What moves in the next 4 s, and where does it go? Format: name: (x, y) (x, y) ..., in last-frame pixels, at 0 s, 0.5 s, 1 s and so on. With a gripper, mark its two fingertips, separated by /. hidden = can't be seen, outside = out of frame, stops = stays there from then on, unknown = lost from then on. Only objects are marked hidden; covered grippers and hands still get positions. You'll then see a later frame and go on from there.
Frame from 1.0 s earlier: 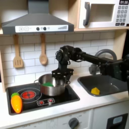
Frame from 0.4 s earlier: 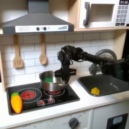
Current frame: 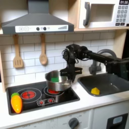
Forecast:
steel pot: (59, 80) (66, 81) (68, 82) (68, 82) stops
green block: (55, 80) (62, 81) (64, 81) (64, 82) stops
gripper: (71, 80)/(71, 80) (78, 80)/(79, 80) (78, 80)/(83, 80) (76, 72)/(87, 71) (74, 70)/(84, 68) (65, 73)/(75, 72) (64, 85)/(73, 83) (64, 86)/(73, 85) (66, 74)/(76, 72)

